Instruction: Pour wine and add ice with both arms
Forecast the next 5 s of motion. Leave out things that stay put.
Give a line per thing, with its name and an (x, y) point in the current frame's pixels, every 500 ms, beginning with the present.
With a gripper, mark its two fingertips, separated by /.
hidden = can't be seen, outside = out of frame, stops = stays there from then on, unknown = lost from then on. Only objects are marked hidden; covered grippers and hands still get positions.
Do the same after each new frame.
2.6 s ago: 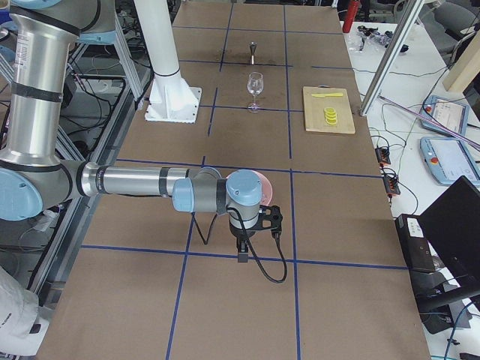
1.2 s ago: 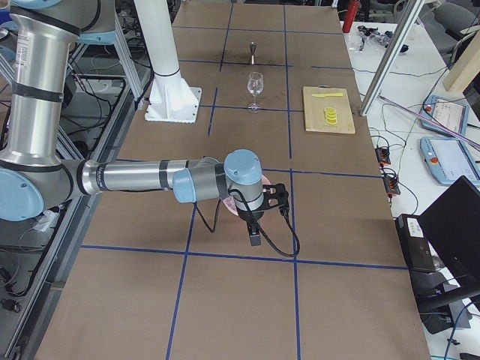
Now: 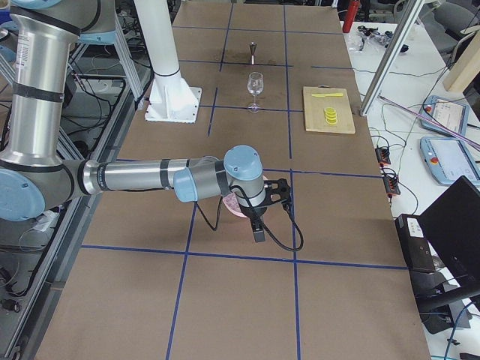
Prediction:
robot's left gripper: outside/(281, 5) (279, 10)/(273, 17) (268, 24)/(264, 32) (260, 34)/(257, 42) (257, 42)/(253, 50) (255, 46)/(252, 54) (255, 52)/(253, 59) (255, 56)/(254, 59) stops

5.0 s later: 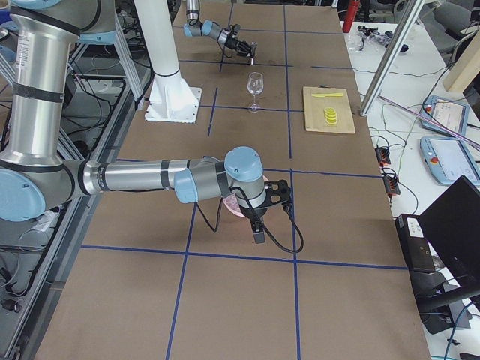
steel jigger: (253, 52) (253, 50) (254, 47) (256, 48) (259, 52) (261, 56) (262, 58) (263, 60) stops
robot's left gripper: (254, 57)/(253, 58) (254, 56)/(253, 58) (256, 50)/(255, 52) (257, 50)/(256, 52) (259, 54)/(257, 56) (265, 59)/(263, 62) (266, 61)/(264, 65) stops

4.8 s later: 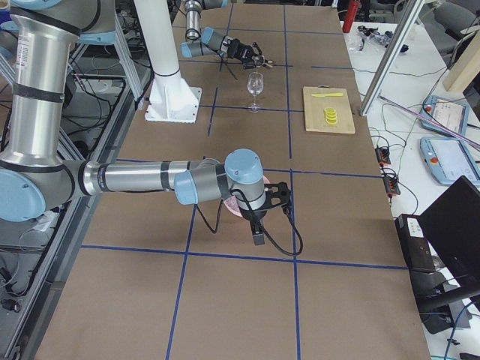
steel jigger: (264, 61) (264, 61) (265, 60) (265, 60) (265, 59) (265, 58) (266, 56) (266, 52) (266, 47) (265, 40) (262, 32)
robot's left gripper: (267, 64)/(266, 68) (268, 63)/(266, 67) (268, 62)/(267, 66) (268, 61)/(267, 65) (269, 59)/(268, 63) (269, 58)/(268, 61) (269, 58)/(268, 62) (269, 54)/(268, 58) (270, 46)/(269, 50) (269, 41)/(268, 45) (264, 35)/(263, 39)

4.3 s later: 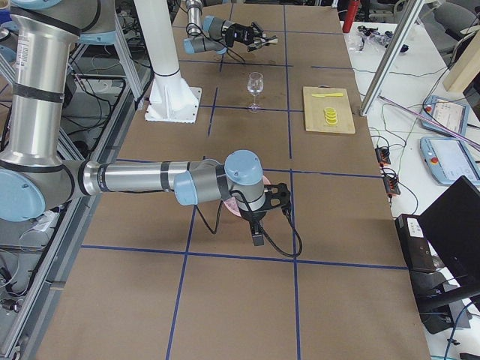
steel jigger: (266, 42) (263, 35) (259, 28) (256, 27) (254, 28) (253, 31) (252, 34) (250, 39) (250, 43) (251, 46) (251, 49)
robot's left gripper: (270, 42)/(269, 46) (265, 38)/(264, 42) (261, 27)/(260, 31) (258, 25)/(257, 29) (256, 30)/(254, 32) (255, 33)/(253, 36) (254, 38)/(252, 40) (252, 43)/(250, 45) (252, 45)/(250, 47) (253, 50)/(251, 51) (253, 52)/(252, 53)

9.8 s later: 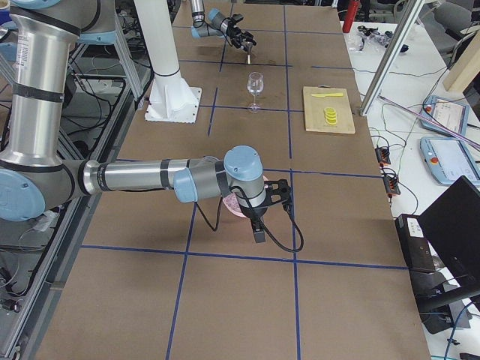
robot's left gripper: (255, 47)/(247, 52) (257, 40)/(249, 45) (268, 29)/(260, 36) (291, 19)/(283, 28) (311, 3)/(304, 14) outside outside outside outside stops
robot's right gripper: (257, 213)/(261, 239) (257, 213)/(261, 239) (257, 214)/(261, 239) (257, 214)/(261, 239) (257, 214)/(260, 240) (257, 213)/(261, 238) (259, 205)/(262, 231) (260, 181)/(261, 204) (255, 174)/(256, 194) (250, 179)/(250, 196) (246, 187)/(246, 201)

